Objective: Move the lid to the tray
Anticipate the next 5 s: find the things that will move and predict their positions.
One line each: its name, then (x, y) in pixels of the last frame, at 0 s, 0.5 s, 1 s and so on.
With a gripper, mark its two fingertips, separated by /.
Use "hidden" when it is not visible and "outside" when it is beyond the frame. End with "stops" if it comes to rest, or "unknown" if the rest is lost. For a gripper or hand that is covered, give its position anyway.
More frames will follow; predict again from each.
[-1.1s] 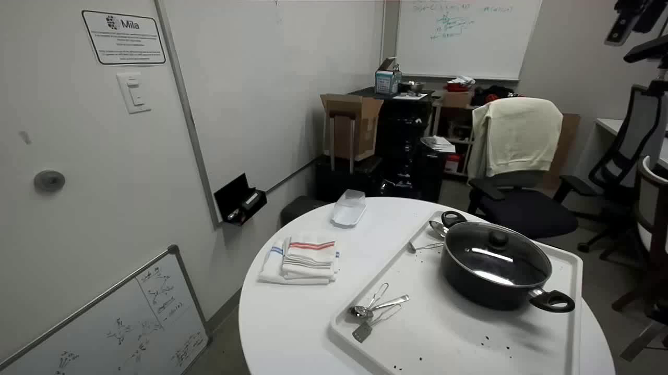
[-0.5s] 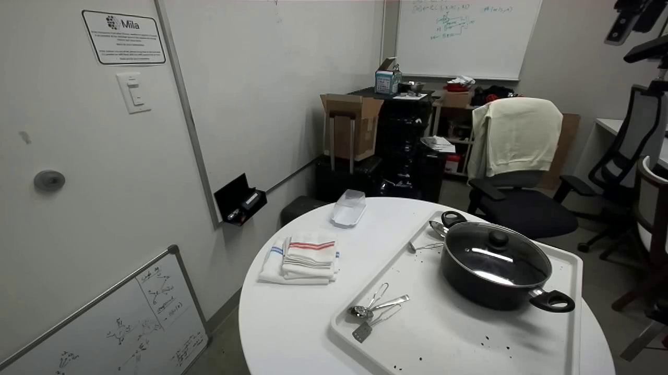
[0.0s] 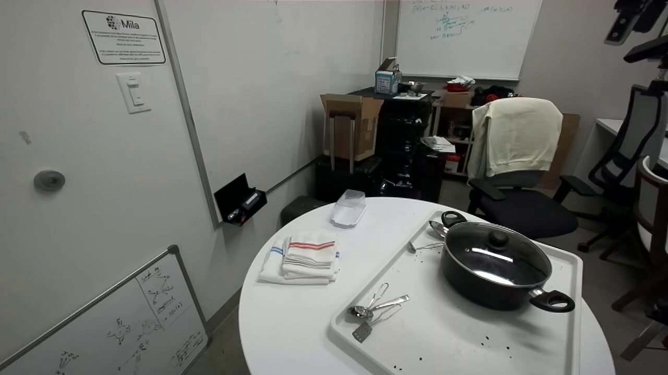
gripper: (640, 31)/(613, 44) (609, 56)/(592, 67) (562, 111)/(555, 120) (536, 160)/(532, 173) (514, 193)/(510, 208) (506, 212)/(502, 228) (503, 219)/(499, 235) (504, 226)/(502, 243) (501, 232)/(499, 245) stops

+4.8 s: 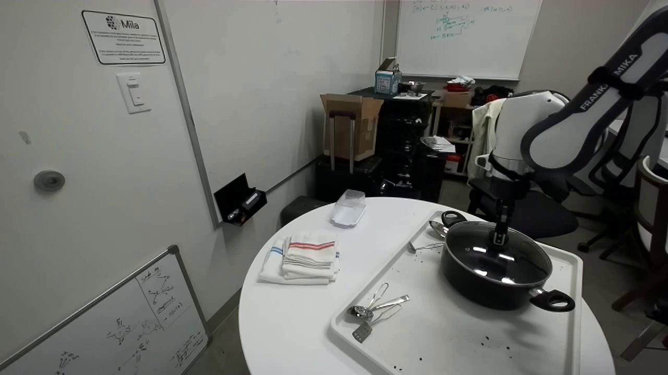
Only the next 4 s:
glass pot lid with black knob: (497, 252) (495, 262) (493, 271) (490, 282) (472, 306) (454, 330) (459, 336) (463, 343) (467, 349)
gripper: (499, 234)/(498, 244) (497, 222)/(499, 231) (495, 229)/(501, 240) (483, 255)/(496, 270) (466, 284)/(483, 303) (447, 301)/(462, 320) (455, 319)/(471, 337) (459, 323)/(475, 341) (455, 316)/(483, 346)

